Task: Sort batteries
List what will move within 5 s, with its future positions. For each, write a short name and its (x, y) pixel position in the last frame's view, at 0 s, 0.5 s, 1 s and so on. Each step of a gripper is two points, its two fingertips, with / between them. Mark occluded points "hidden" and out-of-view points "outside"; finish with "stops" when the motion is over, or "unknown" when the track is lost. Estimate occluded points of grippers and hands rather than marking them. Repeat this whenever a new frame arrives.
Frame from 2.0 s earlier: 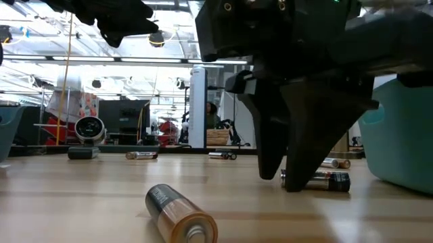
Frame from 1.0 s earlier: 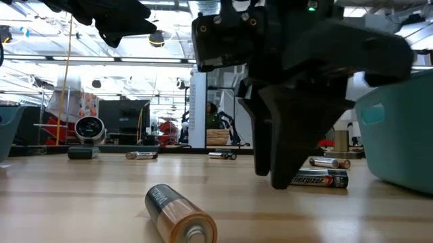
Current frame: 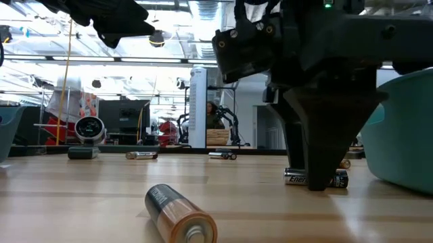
silver and black Energizer battery: (316, 178) (306, 177) (297, 177) (279, 172) (230, 115) (260, 70) (365, 21) hidden hidden hidden hidden
robot's left gripper: (154, 30)/(149, 17) (154, 29)/(149, 17) (155, 28)/(149, 16) (155, 28)/(149, 16) (155, 28)/(149, 16) (157, 31)/(152, 20) (179, 56)/(179, 49) (190, 93)/(192, 87) (178, 122)/(182, 123) (159, 132)/(163, 135) (156, 133)/(161, 136)
robot's right gripper: (315, 191)/(298, 178) (295, 186)/(291, 182) (294, 201)/(291, 198) (252, 179)/(251, 176) (203, 103)/(204, 103) (238, 78)/(239, 79) (355, 4)/(350, 11) (425, 62)/(409, 75) (389, 57)/(371, 71) (338, 41)/(332, 50) (292, 55)/(293, 62)

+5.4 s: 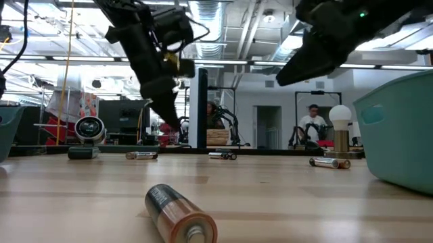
copper and black Duracell battery: (180, 217) (180, 217) (180, 217) (180, 217) (180, 217) (179, 217) (195, 216) (207, 186) (192, 114) (101, 65) (1, 72)
robot's left gripper: (178, 128)/(178, 130) (181, 99)/(153, 95) (204, 119)/(170, 116) (201, 112)/(133, 106) (244, 145)/(154, 157) (224, 230)/outside outside (204, 238)/outside (206, 111)/(202, 113) (108, 66)/(104, 67) outside
robot's right gripper: (276, 80)/(279, 84) (267, 86)/(272, 89) (269, 37)/(272, 44) (285, 17)/(286, 27) (284, 15)/(284, 24) (285, 17)/(285, 26) (285, 18)/(285, 27) (285, 18)/(286, 27) stops

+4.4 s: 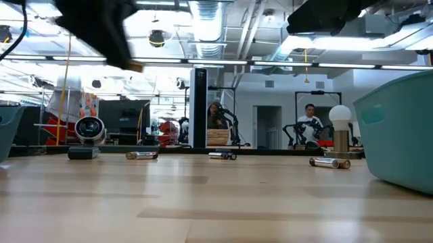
copper and black Duracell battery: (127, 63) (1, 72) hidden hidden hidden hidden hidden hidden hidden hidden hidden
robot's left gripper: (133, 69)/(130, 69) outside outside (30, 97)/(14, 103) (163, 109)/(159, 112) (183, 124)/(179, 122) (163, 90)/(159, 86) (154, 76)/(150, 71) stops
robot's right gripper: (287, 21)/(287, 30) (287, 21)/(287, 30) (286, 21)/(287, 30) (285, 20)/(287, 31) (246, 49)/(252, 56) (227, 102)/(235, 105) (227, 139)/(237, 139) (225, 142)/(236, 142) (225, 145)/(237, 144) (229, 148)/(241, 147) (228, 148)/(240, 146)

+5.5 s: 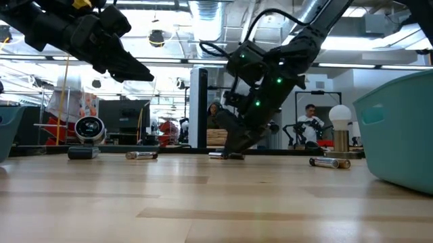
copper and black Duracell battery: (234, 156) (234, 156) (234, 156) (227, 153) (216, 110) (196, 85) (130, 80) (68, 69) hidden hidden hidden
silver and black Energizer battery: (219, 155) (221, 155) (213, 156) (204, 156) (200, 156) (200, 156) (203, 156) (206, 156) stops
robot's left gripper: (153, 78)/(149, 73) (153, 79)/(149, 75) (153, 79)/(149, 75) (153, 80)/(149, 76) (152, 81)/(148, 76) (155, 71)/(152, 66) (142, 20)/(135, 10) outside outside stops
robot's right gripper: (224, 156)/(237, 154) (234, 161)/(242, 159) (238, 161)/(241, 161) (233, 156)/(235, 155) (220, 113)/(222, 113) (200, 87)/(202, 88) (145, 86)/(147, 88) (34, 65)/(38, 68) outside outside outside/(21, 50)

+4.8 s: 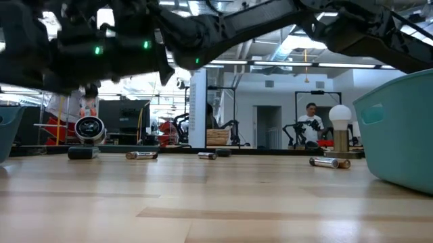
silver and black Energizer battery: (207, 156) (209, 156) (210, 156) (209, 156) (209, 156) (209, 156) (204, 156) (202, 156) (253, 105) (304, 53) hidden
robot's left gripper: outside outside (134, 38)/(128, 30) (189, 88)/(187, 87) (210, 131)/(207, 133) (210, 147)/(206, 149) (207, 156)/(203, 158) (203, 159)/(203, 159) (234, 140)/(233, 140) (302, 60)/(301, 58) (386, 42)/(387, 39)
robot's right gripper: outside/(1, 75) (57, 74)/(70, 80) (184, 81)/(191, 83) (253, 62)/(259, 64) (269, 54)/(274, 57) (269, 57)/(274, 59) (269, 56)/(274, 59) (269, 56)/(274, 59) (276, 34)/(281, 37) (312, 4)/(317, 8) outside/(318, 3)

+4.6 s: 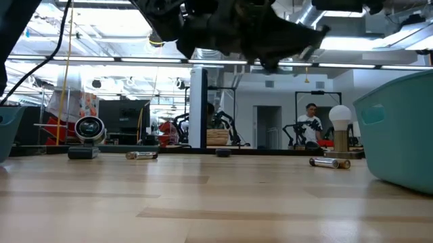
silver and black Energizer battery: (145, 155) (145, 155) (145, 155) (145, 155) (145, 155) (145, 155) (145, 155) (145, 155) (145, 155) (142, 156) (137, 156)
robot's left gripper: (316, 44)/(315, 42) (408, 42)/(410, 39) (406, 60)/(415, 44) (261, 28)/(261, 27) (166, 54)/(166, 54) (158, 76)/(159, 74) (141, 53)/(142, 50) (133, 49)/(134, 47) (126, 45)/(127, 42) stops
robot's right gripper: (312, 2)/(317, 6) outside/(318, 3) outside/(317, 4) (307, 4)/(313, 8) (228, 46)/(234, 50) (176, 74)/(181, 76) (147, 118)/(150, 118) (135, 150)/(138, 146) (148, 160)/(151, 155) (148, 164)/(149, 160) (144, 166)/(145, 164)

